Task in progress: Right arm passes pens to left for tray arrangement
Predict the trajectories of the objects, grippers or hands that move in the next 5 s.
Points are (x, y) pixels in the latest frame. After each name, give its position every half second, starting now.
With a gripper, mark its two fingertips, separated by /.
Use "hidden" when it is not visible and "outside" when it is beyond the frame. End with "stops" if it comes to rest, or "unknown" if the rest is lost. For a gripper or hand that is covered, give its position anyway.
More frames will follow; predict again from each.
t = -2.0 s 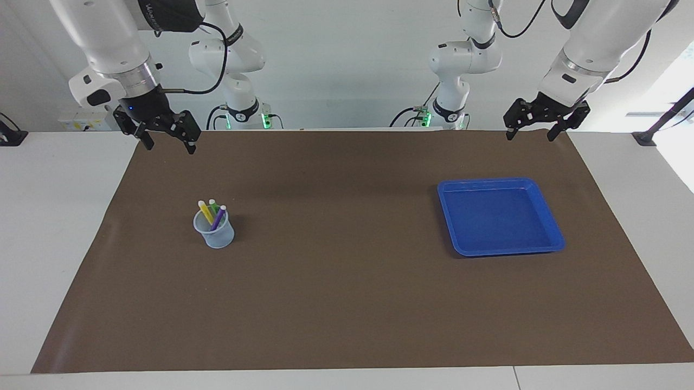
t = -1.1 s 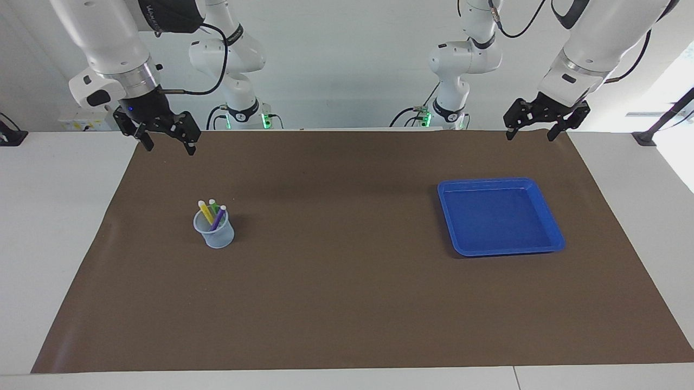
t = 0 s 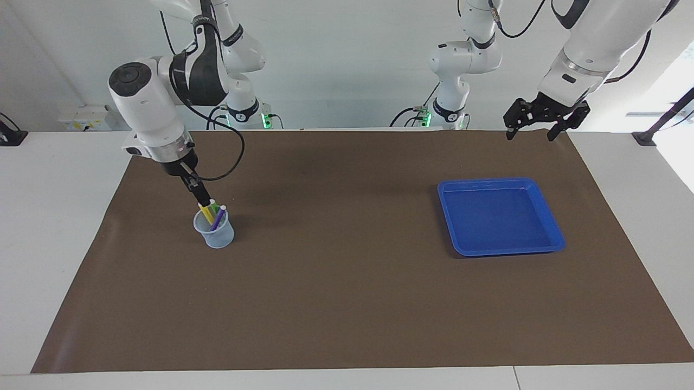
yellow pen: (210, 220) (210, 220) (208, 220) (202, 216) (216, 186) (286, 171) (353, 155) (386, 144) (394, 140) stops
robot's left gripper: (511, 137)/(550, 137) (511, 137)/(550, 137) (511, 137)/(550, 137) (511, 137)/(550, 137) (511, 136)/(549, 137) (509, 131)/(546, 131) (480, 127)/(504, 120) (446, 147)/(443, 126) (427, 161)/(415, 133) (408, 152)/(399, 126) (402, 156)/(392, 131)
robot's right gripper: (192, 183)/(206, 204) (198, 196)/(209, 214) (202, 205)/(204, 209) (187, 197)/(189, 201) (200, 167)/(202, 170) (274, 152)/(276, 155) (336, 138)/(338, 141) (369, 128)/(371, 131) (376, 125)/(379, 127) stops

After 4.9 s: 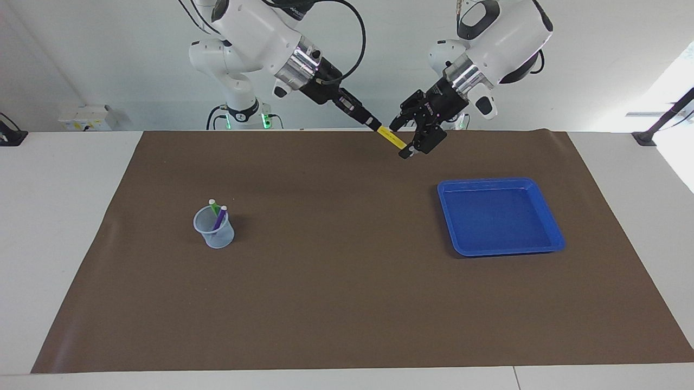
yellow pen: (394, 140) (394, 140) (393, 140) (393, 140) (395, 140) (418, 149) (458, 171) (475, 197) (485, 216) (482, 222) (480, 224)
robot's left gripper: (402, 156)/(392, 131) (398, 153)/(392, 137) (395, 151)/(392, 142) (394, 148)/(392, 143) (397, 150)/(395, 145) (421, 156)/(420, 152) (462, 181)/(466, 179) (485, 212)/(490, 211) (483, 224)/(488, 223) (480, 229)/(485, 228) (476, 229)/(489, 227)
robot's right gripper: (376, 125)/(379, 127) (376, 125)/(379, 127) (376, 125)/(379, 127) (376, 126)/(378, 128) (353, 135)/(364, 143) (295, 146)/(315, 157) (224, 169)/(251, 176) (204, 190)/(228, 195) (199, 201)/(221, 205) (203, 203)/(219, 206) (207, 206)/(212, 207)

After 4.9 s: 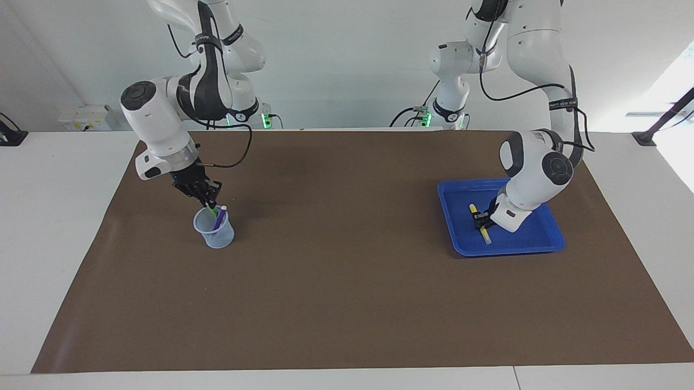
green pen: (218, 218) (208, 197) (225, 173) (310, 166) (349, 158) (368, 156) (373, 154) stops
robot's left gripper: (478, 229)/(486, 228) (473, 229)/(499, 225) (482, 221)/(509, 217) (480, 200)/(496, 185) (464, 173)/(460, 148) (410, 168)/(399, 139) (396, 171)/(381, 145) (380, 171)/(366, 147) (378, 170)/(366, 149) (373, 166)/(366, 154) (371, 163)/(369, 158)
robot's right gripper: (208, 205)/(213, 206) (197, 184)/(202, 185) (207, 157)/(211, 158) (288, 151)/(291, 151) (332, 140)/(336, 141) (350, 141)/(354, 142) (357, 138)/(360, 139) stops

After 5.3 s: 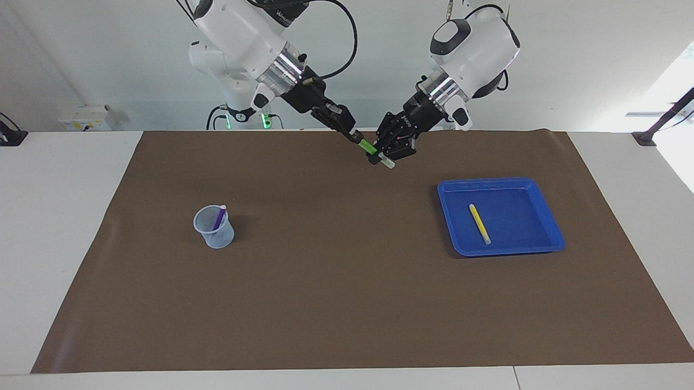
green pen: (374, 153) (381, 155) (408, 162) (459, 173) (498, 196) (507, 211) (508, 214) (505, 219) stops
purple pen: (217, 223) (217, 223) (217, 223) (217, 223) (217, 223) (217, 223) (217, 223) (217, 226) (231, 205) (250, 179) (320, 162)
robot's left gripper: (371, 163)/(369, 158) (373, 163)/(371, 158) (404, 174)/(402, 169) (462, 182)/(463, 179) (498, 204)/(502, 203) (506, 219)/(511, 218) (505, 221)/(510, 220) (500, 222)/(520, 219) (499, 222)/(525, 218) (503, 211)/(525, 204) (484, 197)/(491, 180)
robot's right gripper: (357, 139)/(361, 140) (343, 142)/(359, 146) (283, 171)/(309, 175) (221, 192)/(253, 198) (207, 202)/(236, 207) (209, 206)/(234, 211) (212, 210)/(230, 213) (217, 211)/(223, 212) (203, 192)/(210, 194) (243, 159)/(250, 159) (311, 140)/(316, 140)

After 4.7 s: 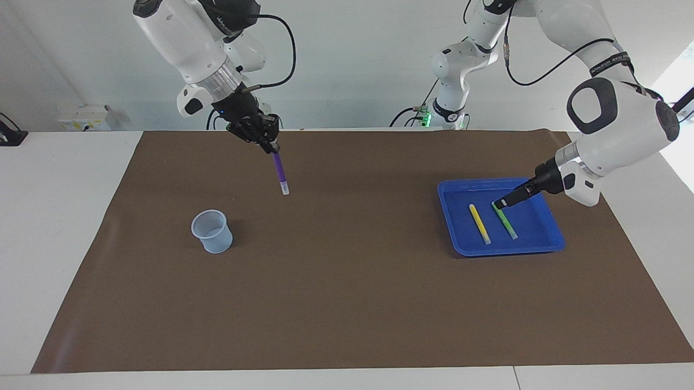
purple pen: (280, 172) (344, 156) (382, 141) (397, 140) (409, 139) stops
robot's left gripper: (499, 206)/(516, 195) (480, 189)/(482, 169) (464, 172)/(458, 148) (427, 164)/(423, 137) (411, 160)/(408, 134) (403, 156)/(402, 135) (403, 152)/(403, 133) (401, 149)/(402, 137) (404, 146)/(405, 141) stops
robot's right gripper: (272, 151)/(277, 151) (333, 134)/(338, 133) (371, 117)/(375, 117) (391, 117)/(396, 117) (397, 116)/(401, 116) (396, 117)/(401, 117) (397, 117)/(401, 117) (397, 117)/(401, 117) (396, 118)/(401, 118) (397, 117)/(401, 118) (374, 127)/(394, 129)

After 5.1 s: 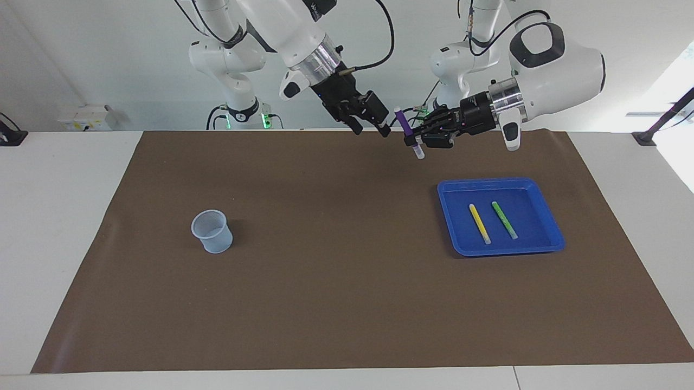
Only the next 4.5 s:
purple pen: (410, 133) (437, 153) (496, 177) (527, 203) (526, 208) (520, 212) stops
robot's left gripper: (407, 143)/(407, 138) (433, 161)/(435, 158) (496, 185)/(499, 183) (525, 209)/(531, 209) (524, 215)/(529, 215) (520, 215)/(525, 215) (514, 215)/(537, 213) (518, 215)/(543, 213) (512, 218)/(539, 218) (497, 213)/(527, 213)
robot's right gripper: (363, 132)/(388, 133) (294, 168)/(325, 170) (195, 187)/(232, 189) (135, 179)/(175, 183) (134, 159)/(174, 163) (139, 155)/(180, 159) (143, 154)/(184, 158) stops

